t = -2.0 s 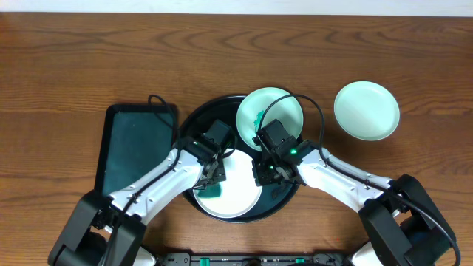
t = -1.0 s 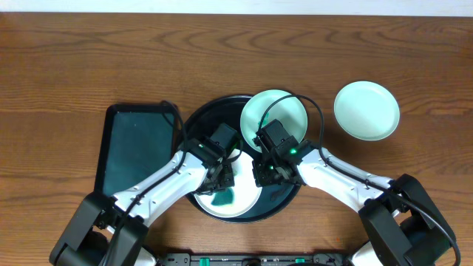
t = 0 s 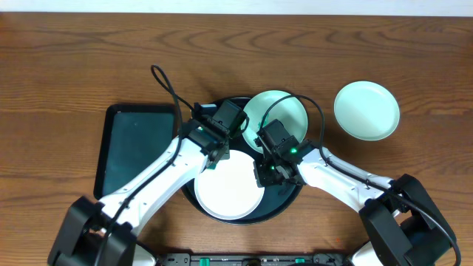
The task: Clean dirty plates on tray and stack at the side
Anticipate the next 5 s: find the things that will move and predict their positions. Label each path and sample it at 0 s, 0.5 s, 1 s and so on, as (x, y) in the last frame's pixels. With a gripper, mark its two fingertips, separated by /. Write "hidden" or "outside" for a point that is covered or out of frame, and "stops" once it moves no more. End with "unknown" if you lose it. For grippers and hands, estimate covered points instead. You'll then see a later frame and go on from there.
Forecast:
white plate: (229, 185) (230, 170) (224, 187) (207, 178) (227, 147) (248, 137) (265, 133) (268, 133) (268, 132) (248, 150) (285, 104)
green and yellow sponge: (213, 158) (148, 162) (139, 165) stops
robot's left gripper: (203, 146)/(205, 146) (136, 149)/(138, 148) (122, 154)/(124, 153) stops
robot's right gripper: (260, 177)/(260, 177) (264, 161)/(264, 161) (277, 193)/(277, 193) (240, 165)/(240, 165) (261, 136)/(261, 136) (283, 122)/(283, 122) (283, 120)/(283, 120) (278, 123)/(278, 123) (279, 123)/(279, 123) (272, 133)/(272, 133) (323, 108)/(323, 108)

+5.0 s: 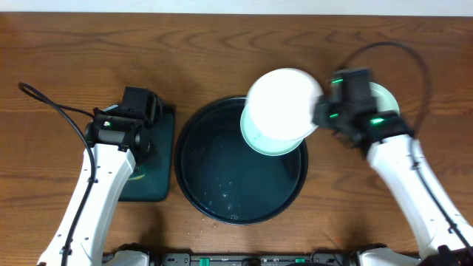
white plate: (285, 104) (334, 108) (363, 109) stops
mint green plate: (274, 123) (274, 123) (274, 123) (274, 123) (274, 123) (265, 124) (263, 124) (261, 121) (258, 118) (252, 124) (244, 142)
green and yellow sponge: (136, 166) (136, 166) (136, 166) (136, 166) (136, 166) (136, 166) (136, 166) (136, 166) (136, 166) (140, 163) (150, 155)
robot's left gripper: (122, 156)/(124, 155) (122, 156)/(124, 155) (122, 157)/(124, 156) (122, 157)/(124, 156) (122, 157)/(124, 156) (122, 157)/(124, 156) (122, 157)/(124, 156) (122, 156)/(124, 155) (122, 156)/(124, 155) (123, 155)/(125, 154) (148, 142)/(150, 141)
robot's right gripper: (323, 108)/(323, 108) (394, 125)/(394, 125) (388, 126)/(392, 132) (393, 82)/(404, 90) (329, 100)/(343, 105) (296, 108)/(309, 110) (295, 102)/(308, 103) (280, 103)/(293, 102) (284, 107)/(288, 107) (283, 114)/(283, 114) (273, 136)/(273, 136)

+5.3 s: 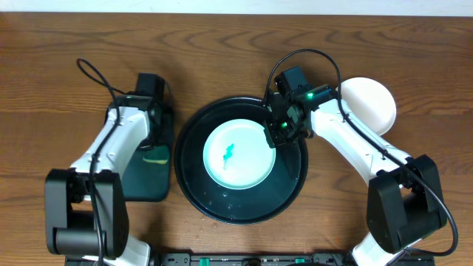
green and yellow sponge: (156, 151) (151, 152) (146, 154) (149, 152) (163, 152) (210, 155) (235, 159) (252, 162) (242, 162) (224, 162) (226, 162)
robot's left gripper: (152, 141)/(154, 140) (139, 145)/(140, 145) (142, 146)/(144, 145) (144, 147)/(145, 147) (157, 142)/(159, 142) (213, 148)/(215, 148) (234, 149)/(235, 148) (268, 156)/(269, 156) (224, 163)/(226, 163) (208, 161)/(210, 160) (234, 150)/(236, 150)
robot's right gripper: (268, 141)/(268, 141) (269, 138)/(269, 138) (272, 149)/(272, 149) (273, 151)/(273, 151) (272, 152)/(272, 152) (272, 152)/(272, 152) (274, 152)/(274, 152) (275, 152)/(275, 152) (269, 155)/(269, 155) stops

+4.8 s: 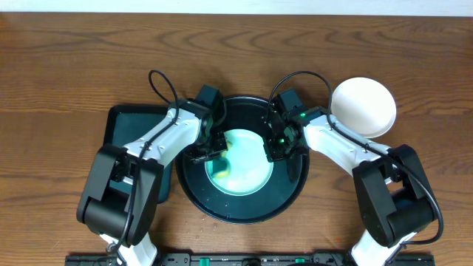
mint green plate: (239, 163) (239, 163) (239, 163) (236, 163) (236, 163) (234, 164) (231, 163) (224, 149) (242, 140) (248, 134) (254, 127)
green and yellow sponge: (221, 161) (233, 163) (212, 167) (157, 165) (146, 163) (146, 163) (146, 163) (146, 163) (141, 155) (140, 158) (139, 160)
robot's left gripper: (214, 158)/(215, 158) (253, 155)/(254, 155) (207, 161)/(209, 160) (144, 155)/(146, 154) (139, 153)/(141, 152) (139, 152)/(141, 152) (139, 153)/(141, 152) (139, 153)/(141, 152) (135, 145)/(136, 144) (121, 159)/(145, 148) (122, 161)/(147, 150)
robot's right gripper: (269, 155)/(269, 155) (270, 156)/(270, 156) (269, 155)/(269, 155) (265, 141)/(265, 141) (271, 135)/(284, 132) (259, 152)/(261, 152) (257, 150)/(257, 150) (254, 138)/(254, 138) (275, 126)/(275, 126) (278, 129)/(278, 129) (266, 125)/(266, 125)

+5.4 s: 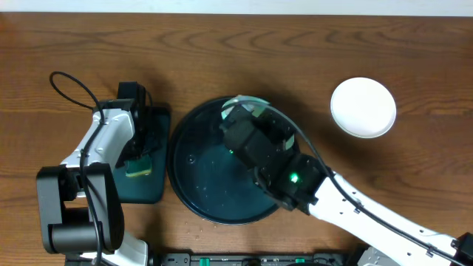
mint green plate: (259, 122) (261, 118) (261, 115) (261, 119) (267, 113) (333, 87) (370, 102) (368, 106) (362, 106) stops
robot's right gripper: (272, 106)/(272, 106) (261, 104)/(261, 104) (265, 103)/(265, 103) (260, 103)/(260, 103) (298, 101)/(298, 101) (371, 96)/(371, 96) (403, 125)/(403, 125) (391, 114)/(399, 123) (372, 86)/(387, 91) (334, 129)/(376, 123) (338, 153)/(380, 150)

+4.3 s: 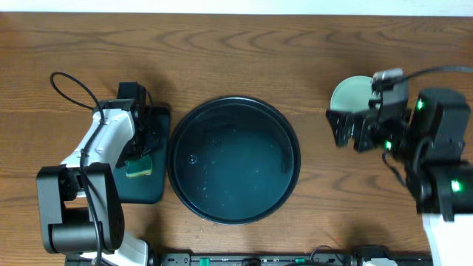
robot's right gripper: (329, 111)/(368, 103) (338, 144)/(380, 141) (338, 153)/(380, 151) (342, 155)/(386, 147) (318, 156)/(355, 143) (319, 159)/(355, 148) (320, 159)/(359, 147) (326, 156)/(365, 147) stops

